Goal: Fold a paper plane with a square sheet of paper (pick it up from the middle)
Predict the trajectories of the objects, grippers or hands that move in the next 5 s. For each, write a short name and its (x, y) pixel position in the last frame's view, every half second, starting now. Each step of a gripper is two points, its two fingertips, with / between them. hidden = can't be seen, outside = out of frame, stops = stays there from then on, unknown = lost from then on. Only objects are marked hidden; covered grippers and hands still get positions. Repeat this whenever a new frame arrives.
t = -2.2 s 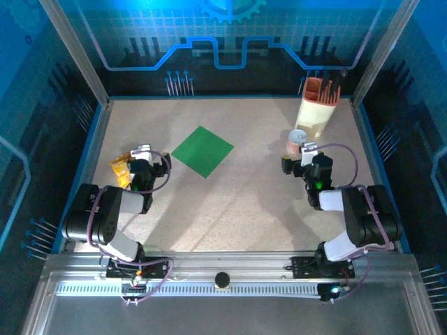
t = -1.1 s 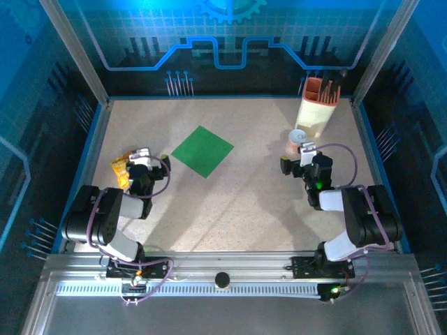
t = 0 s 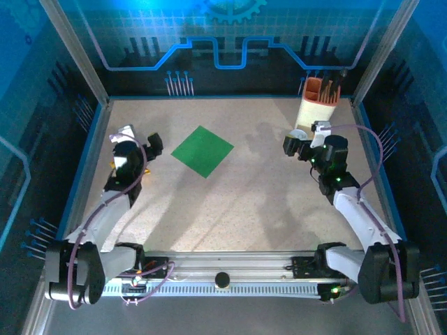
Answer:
green square sheet of paper: (203, 151) (203, 152) (203, 152) (204, 161) (205, 182) stops
robot's left gripper: (128, 144)/(153, 135) (181, 134)/(201, 130) (199, 148)/(218, 145) (200, 171)/(219, 161) (211, 186)/(232, 176) (195, 174)/(219, 175) (198, 184)/(221, 185) (202, 191)/(226, 192) (196, 176)/(220, 176) (198, 181)/(221, 181) (197, 182)/(220, 183)
robot's right gripper: (289, 137)/(312, 137) (266, 157)/(283, 160) (264, 159)/(281, 164) (271, 159)/(289, 167) (279, 159)/(293, 169) (259, 166)/(275, 174) (261, 167)/(278, 176) (263, 169)/(281, 178) (253, 173)/(271, 181) (250, 174)/(268, 182) (249, 175)/(268, 183)

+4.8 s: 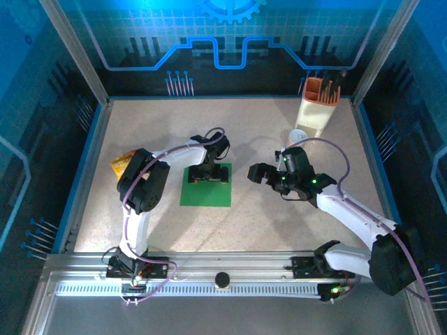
green square sheet of paper: (207, 184) (207, 184) (207, 184) (208, 186) (222, 186) (237, 186) (247, 187) (244, 192) (241, 196) stops
robot's left gripper: (197, 182)/(221, 183) (198, 183)/(221, 184) (200, 182)/(221, 183) (207, 184)/(216, 184) (226, 181)/(233, 179) (246, 180)/(252, 176) (243, 187)/(249, 184) (238, 194)/(245, 191) (234, 195)/(242, 192) (231, 195)/(242, 193) (229, 196)/(243, 193)
robot's right gripper: (250, 174)/(268, 182) (249, 174)/(268, 183) (249, 174)/(268, 183) (250, 174)/(269, 183) (266, 172)/(284, 185) (271, 171)/(288, 184) (262, 173)/(279, 186) (258, 175)/(274, 187) (258, 174)/(275, 186) (259, 172)/(275, 184) (257, 176)/(268, 184)

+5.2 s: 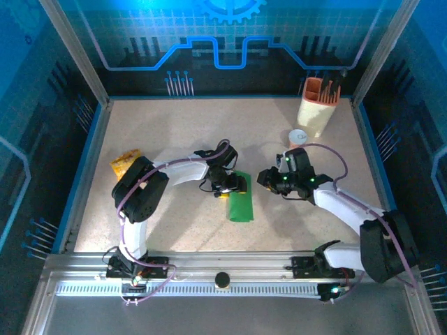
robot's left gripper: (228, 195)/(243, 193) (225, 195)/(240, 192) (222, 195)/(236, 193) (222, 195)/(236, 194) (223, 196)/(238, 195) (222, 188)/(240, 184) (226, 196)/(238, 192) (230, 198)/(240, 195) stops
robot's right gripper: (257, 180)/(261, 183) (251, 193)/(251, 193) (246, 194)/(247, 195) (244, 195)/(245, 196) (244, 199)/(245, 200) (247, 202)/(248, 202) (249, 202)/(249, 202) (249, 202)/(249, 202) (248, 199)/(248, 200) (269, 174)/(271, 175) (275, 186)/(277, 187)

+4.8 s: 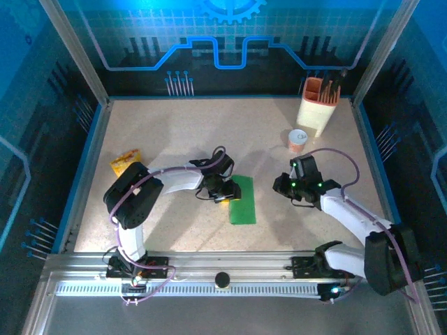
robot's right gripper: (275, 185)/(276, 186) (274, 185)/(277, 186) (274, 183)/(278, 184) (269, 189)/(273, 190) (266, 190)/(271, 192) (265, 190)/(269, 192) (261, 192)/(265, 194) (257, 193)/(258, 194) (250, 196)/(250, 197) (264, 188)/(265, 188) (265, 189)/(265, 189)

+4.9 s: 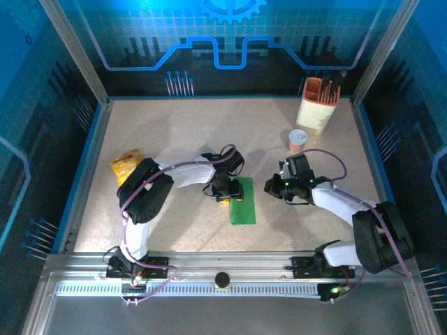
robot's left gripper: (228, 201)/(239, 200) (228, 202)/(239, 200) (228, 202)/(240, 200) (228, 202)/(240, 200) (228, 202)/(240, 200) (228, 199)/(241, 198) (244, 182)/(244, 182) (248, 189)/(249, 189) (240, 202)/(240, 202) (243, 194)/(243, 194) (240, 194)/(240, 194)
robot's right gripper: (265, 189)/(265, 189) (264, 190)/(264, 190) (259, 192)/(259, 193) (249, 198)/(249, 198) (247, 200)/(248, 200) (250, 199)/(250, 199) stops

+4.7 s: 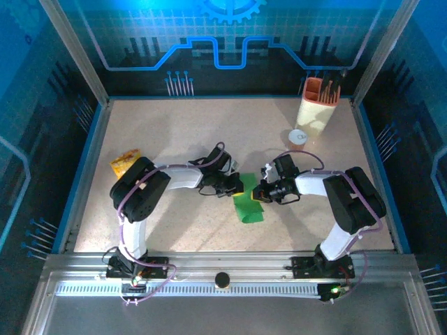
robot's left gripper: (243, 192)/(243, 192) (240, 194)/(240, 194) (240, 189)/(241, 189) (240, 187)/(241, 187) (234, 178)/(234, 178) (231, 171)/(232, 171) (242, 190)/(242, 190) (236, 188)/(236, 188) (234, 174)/(234, 174) (237, 181)/(237, 181) (229, 169)/(229, 169)

